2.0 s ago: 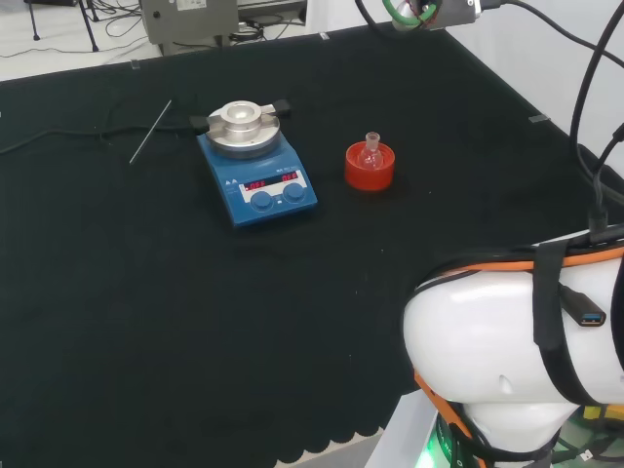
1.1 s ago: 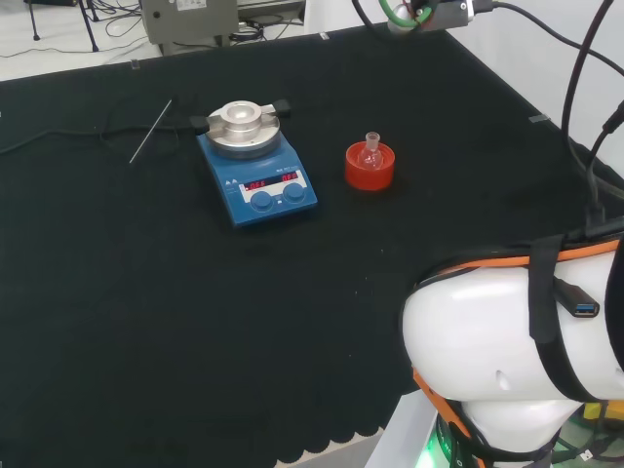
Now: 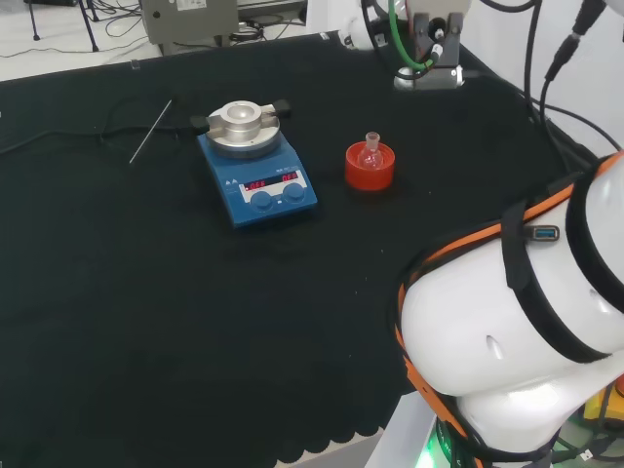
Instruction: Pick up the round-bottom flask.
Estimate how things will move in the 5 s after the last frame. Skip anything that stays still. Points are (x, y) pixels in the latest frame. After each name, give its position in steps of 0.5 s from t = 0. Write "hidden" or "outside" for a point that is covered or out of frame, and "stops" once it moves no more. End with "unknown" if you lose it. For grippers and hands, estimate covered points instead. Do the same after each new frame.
robot's hand: (357, 14) (362, 50) (359, 89) (360, 107) (360, 122) (371, 134) (375, 134) (378, 136) (377, 133) (371, 144) (372, 142)

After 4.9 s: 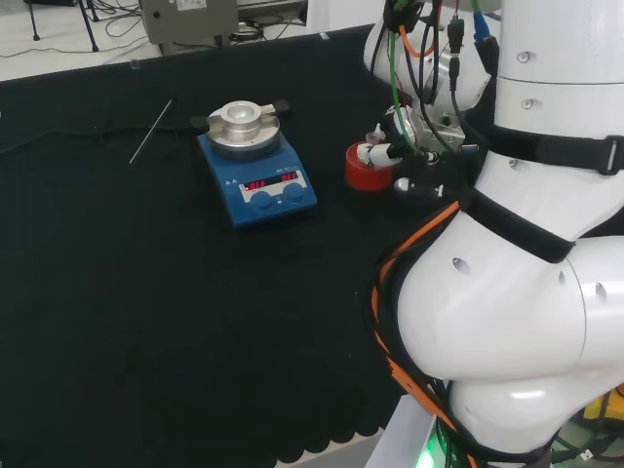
round-bottom glass flask: (371, 154) (371, 154) (369, 155) (368, 155) (368, 155) (368, 155) (368, 155) (368, 155) (367, 155) (368, 144) (369, 134)

